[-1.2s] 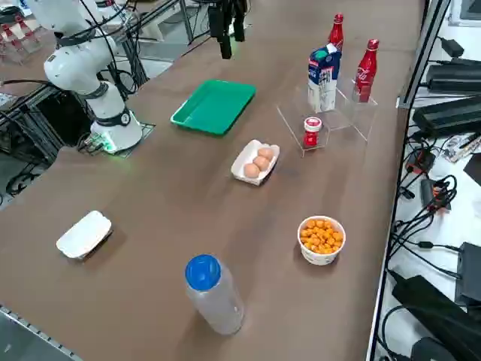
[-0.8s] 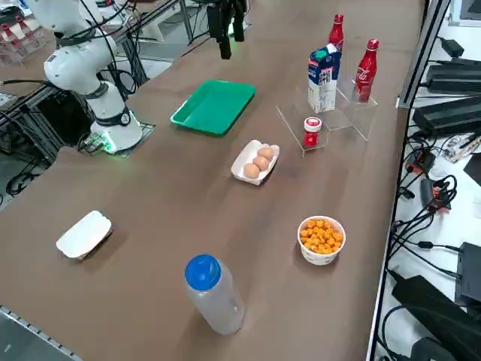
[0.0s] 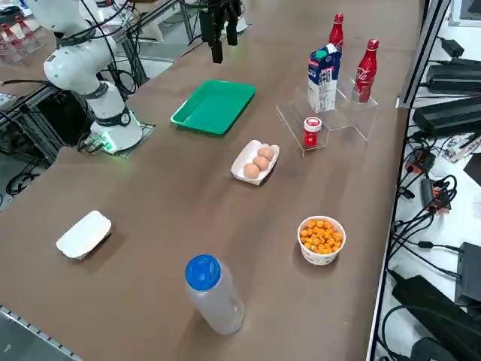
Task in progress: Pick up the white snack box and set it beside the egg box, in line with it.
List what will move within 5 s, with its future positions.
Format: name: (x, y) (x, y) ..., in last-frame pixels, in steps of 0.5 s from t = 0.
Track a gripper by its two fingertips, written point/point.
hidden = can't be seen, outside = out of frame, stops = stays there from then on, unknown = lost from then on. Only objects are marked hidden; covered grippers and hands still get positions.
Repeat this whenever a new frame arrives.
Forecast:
white snack box: (84, 235) (84, 235) (84, 235) (84, 235) (84, 235) (85, 234) (86, 234) (85, 236) (88, 230) (136, 211) (200, 197)
gripper: (217, 62)/(233, 45) (192, 73)/(210, 56) (146, 130)/(174, 114) (101, 192)/(131, 175) (86, 222)/(112, 203) (96, 230)/(120, 211) (103, 228)/(117, 217) (108, 225)/(108, 224) (101, 216)/(102, 216) (146, 187)/(146, 187) (224, 177)/(224, 176)

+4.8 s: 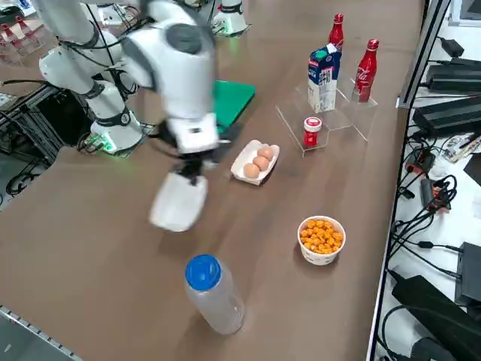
white snack box: (179, 201) (220, 193) (223, 201) (226, 209) (227, 214) stops
gripper: (190, 182)/(190, 182) (235, 180)/(235, 179) (240, 195)/(240, 194) (243, 201)/(243, 201) (240, 202)/(241, 201) (236, 202)/(238, 199) (235, 204)/(243, 193) (243, 175)/(260, 157) (244, 94)/(262, 75) (232, 48)/(244, 28) (233, 57)/(244, 39)

